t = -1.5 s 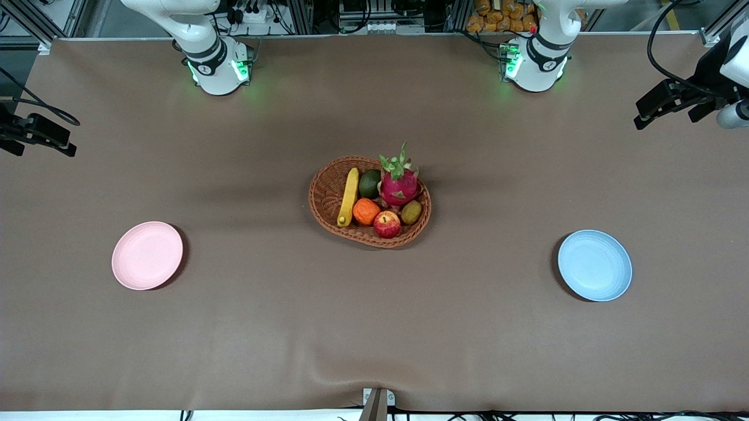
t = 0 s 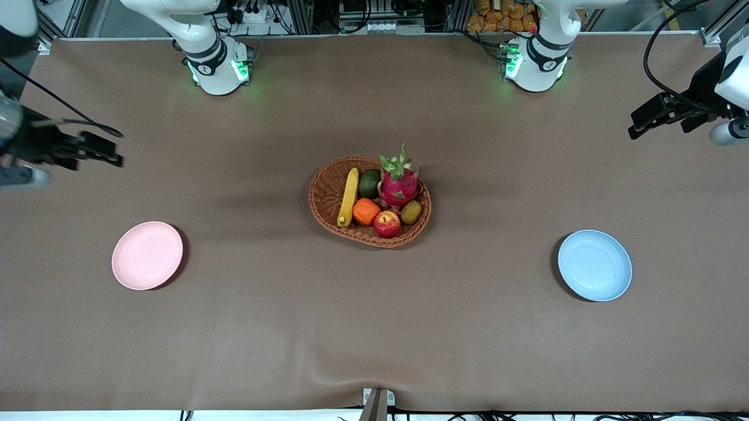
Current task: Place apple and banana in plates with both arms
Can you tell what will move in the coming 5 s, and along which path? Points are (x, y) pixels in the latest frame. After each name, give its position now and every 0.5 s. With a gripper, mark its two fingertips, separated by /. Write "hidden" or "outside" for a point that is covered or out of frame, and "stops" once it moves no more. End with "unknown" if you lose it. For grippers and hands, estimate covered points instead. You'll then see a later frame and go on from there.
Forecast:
yellow banana: (349, 196) (349, 196) (349, 196) (349, 196) (349, 196) (349, 196) (349, 196) (347, 196) (341, 194) (334, 192) (308, 196)
robot's right gripper: (77, 164)/(119, 161) (158, 195)/(194, 186) (243, 218)/(276, 203) (300, 228)/(328, 211) (314, 233)/(342, 217) (324, 225)/(352, 211) (324, 225)/(352, 211) (336, 221)/(355, 212) (343, 219)/(348, 216) (338, 219)/(344, 217) (313, 218)/(320, 216)

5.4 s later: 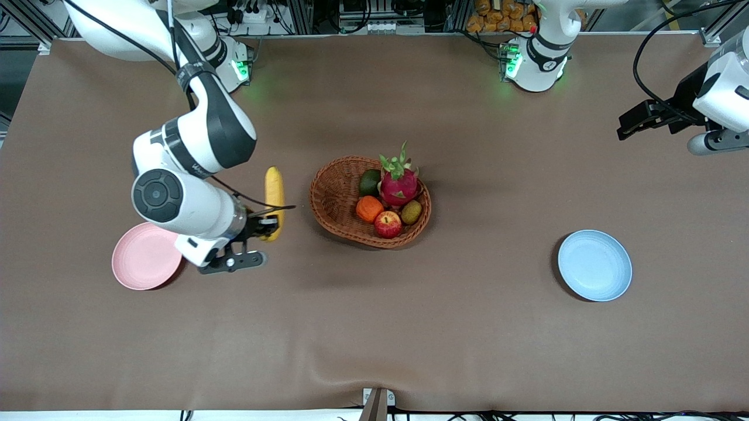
yellow banana: (274, 203) (225, 214) (178, 227) (150, 246) (141, 252) (137, 257) stops
robot's left gripper: (621, 136)/(668, 130) (619, 137)/(666, 130) (619, 137)/(666, 131) (618, 138)/(665, 131) (618, 138)/(664, 132) (616, 139)/(662, 132) (539, 171)/(581, 165) (436, 212)/(470, 197) (396, 236)/(426, 220) (377, 231)/(405, 217) (370, 222)/(398, 211)
robot's right gripper: (263, 232)/(270, 231) (218, 247)/(226, 245) (170, 247)/(178, 246) (148, 253)/(155, 252) (131, 261)/(138, 259) (112, 270)/(136, 263) (102, 267)/(142, 256) (110, 254)/(150, 247) (100, 245)/(141, 239) (69, 217)/(113, 212) (44, 179)/(90, 177)

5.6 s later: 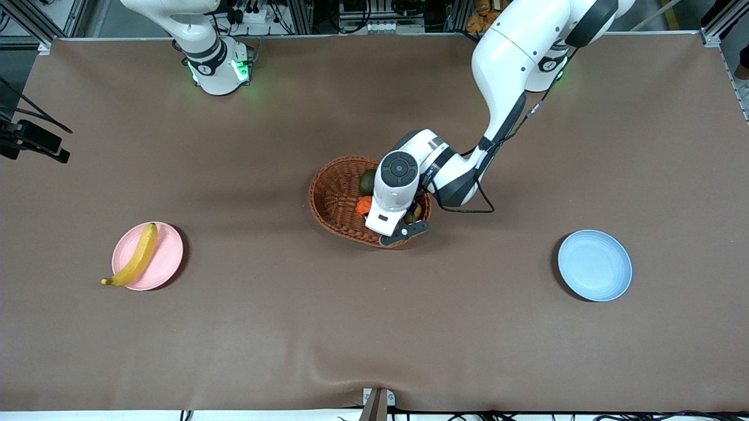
red apple: hidden hidden (427, 221) (544, 233) (612, 247) (605, 256) stops
robot's left gripper: (375, 225)/(399, 216) (374, 227)/(396, 219) (418, 222)/(444, 210) (533, 225)/(564, 222) (599, 239)/(628, 242) (596, 249)/(621, 252) (591, 253)/(616, 256) (612, 244)/(647, 246) (617, 192)/(660, 188) (640, 156)/(690, 151) (632, 150)/(682, 146)
robot's right gripper: (19, 155)/(66, 158) (19, 146)/(66, 149) (17, 147)/(64, 151) (14, 149)/(61, 153) (14, 149)/(61, 153) (23, 138)/(68, 142) (26, 134)/(65, 136) (14, 135)/(56, 139) (11, 154)/(59, 158) (23, 150)/(73, 153) (19, 133)/(69, 137)

